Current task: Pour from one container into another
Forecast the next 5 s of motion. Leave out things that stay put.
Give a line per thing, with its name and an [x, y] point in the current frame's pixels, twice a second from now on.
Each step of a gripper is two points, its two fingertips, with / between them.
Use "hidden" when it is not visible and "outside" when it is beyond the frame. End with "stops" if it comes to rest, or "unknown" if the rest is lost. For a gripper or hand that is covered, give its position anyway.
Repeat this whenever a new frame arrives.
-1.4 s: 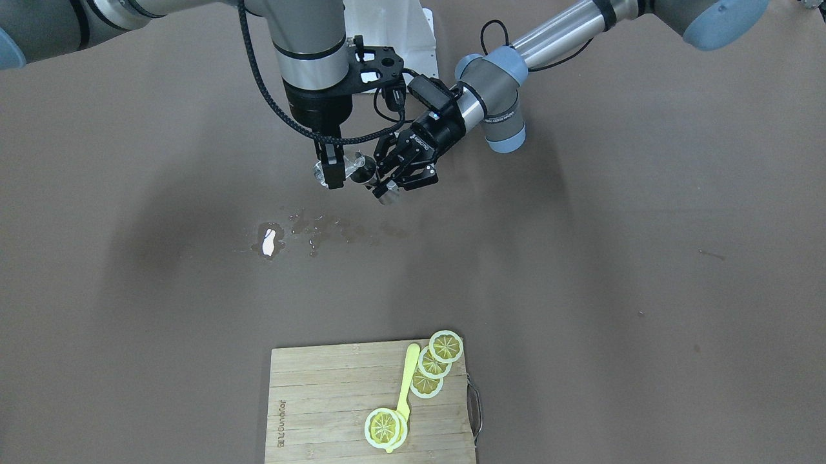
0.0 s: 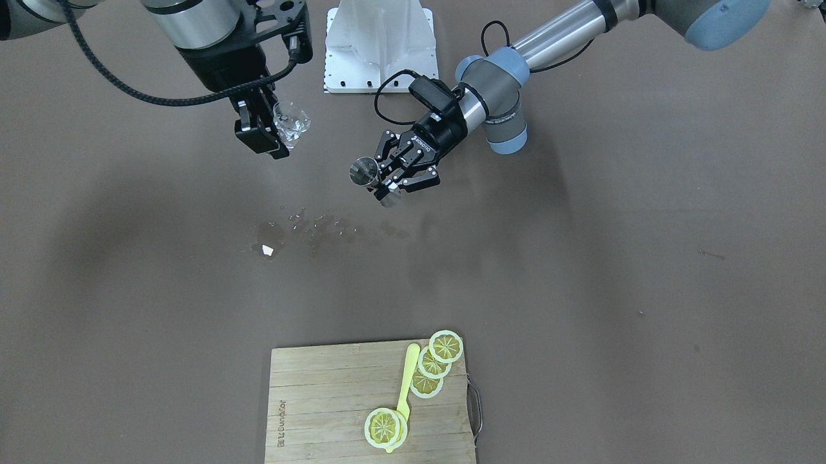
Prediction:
small clear glass cup: [292, 125] [239, 140] [187, 155] [148, 173] [123, 195] [98, 217] [87, 239] [86, 257] [108, 266] [130, 258] [152, 249]
steel double-cone jigger: [374, 180] [388, 194] [402, 208] [430, 229] [473, 256] [516, 283] [541, 296] [577, 305] [637, 309] [659, 301] [678, 292]
robot's left gripper: [375, 198]/[368, 191] [381, 205]/[373, 198] [408, 232]/[398, 225] [445, 256]/[435, 250] [494, 283]/[483, 276] [535, 312]/[522, 306] [557, 325]/[543, 319] [577, 324]/[562, 319] [636, 322]/[621, 318] [691, 322]/[676, 321] [693, 309]/[679, 309]
robot's right gripper: [283, 131]/[284, 157] [232, 145]/[231, 172] [178, 162]/[173, 190] [138, 179]/[132, 208] [124, 198]/[119, 227] [110, 215]/[102, 243] [100, 234]/[89, 261] [101, 254]/[85, 279] [128, 262]/[110, 286] [153, 255]/[136, 278] [180, 236]/[168, 259]

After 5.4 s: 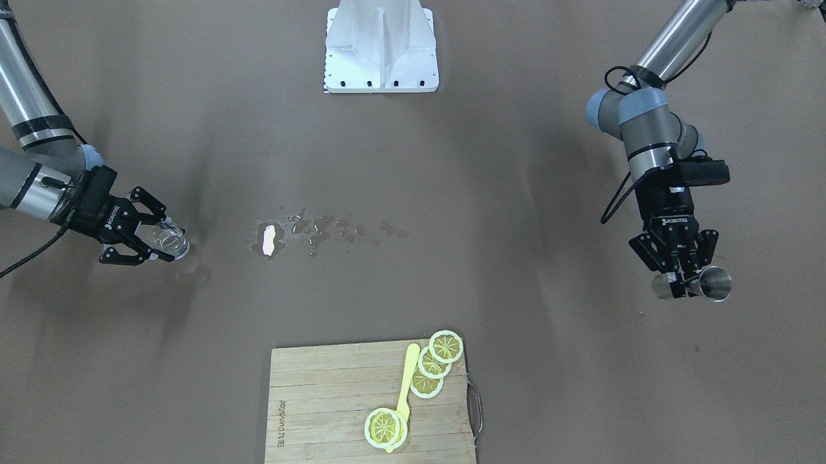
small clear glass cup: [172, 241] [172, 249] [170, 252] [167, 253] stops
steel double-cone jigger: [694, 284] [689, 260] [685, 241] [682, 223] [680, 216] [678, 215] [676, 214] [671, 214] [664, 213] [657, 213] [651, 215]
robot's left gripper: [693, 297]/[680, 298] [690, 275]/[678, 277] [696, 254]/[685, 257] [690, 234]/[679, 237] [685, 227]/[675, 231] [683, 229]/[674, 233] [682, 228]/[673, 232] [677, 227]/[668, 231] [675, 227]/[666, 231] [665, 224]/[655, 229] [660, 225]/[650, 230]
robot's right gripper: [182, 236]/[173, 258] [181, 243]/[173, 266] [180, 246]/[171, 268] [178, 248]/[170, 271] [178, 249]/[169, 271] [178, 249]/[169, 271] [177, 250]/[168, 272] [176, 251]/[167, 273] [177, 251]/[167, 273] [176, 247]/[164, 277] [176, 239]/[158, 281]

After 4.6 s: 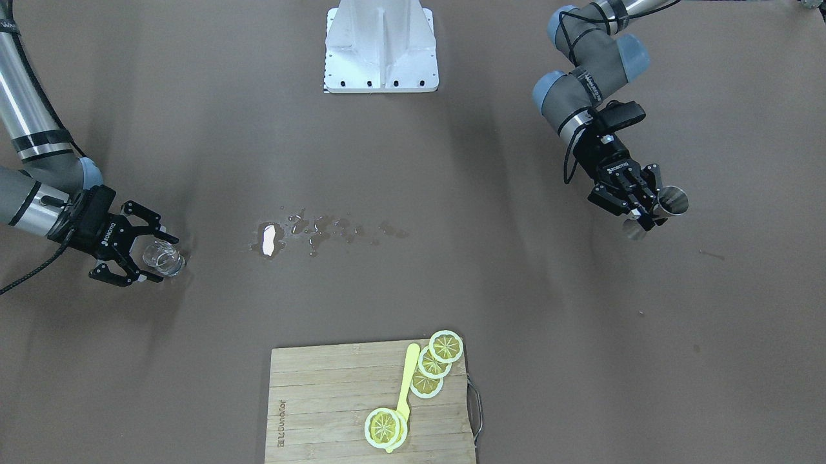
steel double-cone jigger: [656, 213] [650, 215] [645, 218] [639, 220] [638, 223] [637, 225] [635, 227] [632, 226] stops
robot's left gripper: [663, 224]/[653, 229] [659, 225]/[649, 229] [654, 227]/[644, 231] [645, 232]/[636, 236] [643, 237]/[634, 241] [643, 238]/[634, 242] [643, 238]/[634, 242] [639, 237]/[630, 241] [636, 236]/[627, 240] stops
robot's right gripper: [176, 246]/[162, 278] [176, 239]/[158, 281] [170, 239]/[150, 283] [153, 238]/[129, 286] [119, 256]/[85, 306] [83, 285]/[38, 332] [37, 298]/outside outside outside outside outside

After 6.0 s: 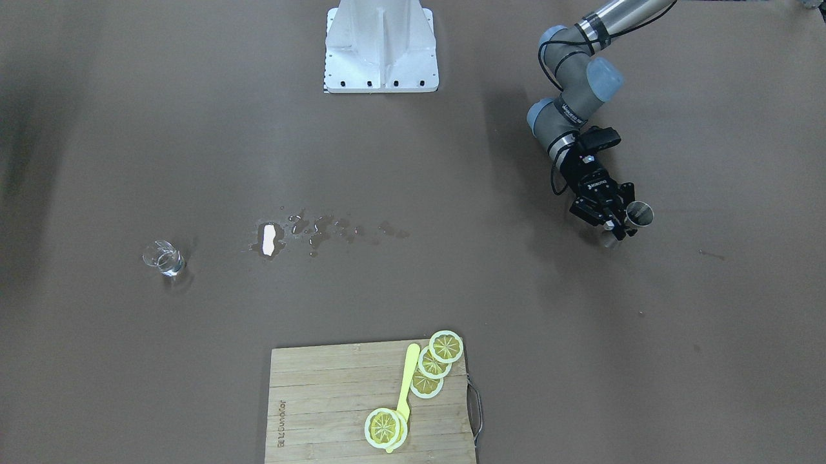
robot's left gripper: [633, 235]/[624, 238] [632, 234]/[621, 238] [634, 232]/[617, 238] [639, 227]/[607, 238] [637, 221]/[597, 235] [631, 217]/[590, 230] [626, 212]/[585, 223] [626, 202]/[584, 211] [622, 189]/[579, 196] [625, 177]/[580, 184] [625, 167]/[578, 172]

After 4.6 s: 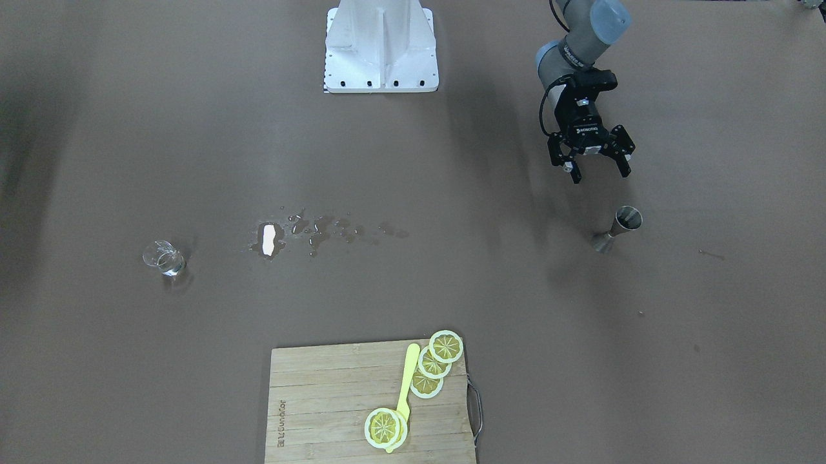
robot's left gripper: [625, 176]/[580, 182] [625, 164]/[578, 170] [613, 158]/[563, 167] [609, 159]/[559, 167] [609, 158]/[559, 168] [613, 160]/[561, 171] [613, 163]/[560, 175] [612, 172]/[556, 183] [618, 182]/[557, 191] [636, 235]/[567, 239] [679, 311]/[601, 306]

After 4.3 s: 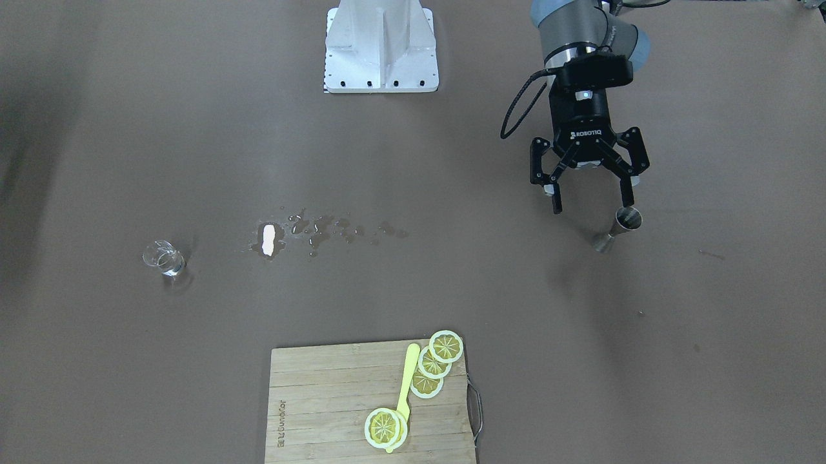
robot's left gripper: [627, 210]/[562, 216] [663, 285]/[589, 284] [705, 340]/[627, 327] [789, 355]/[714, 337] outside/[783, 312] outside outside outside outside outside outside

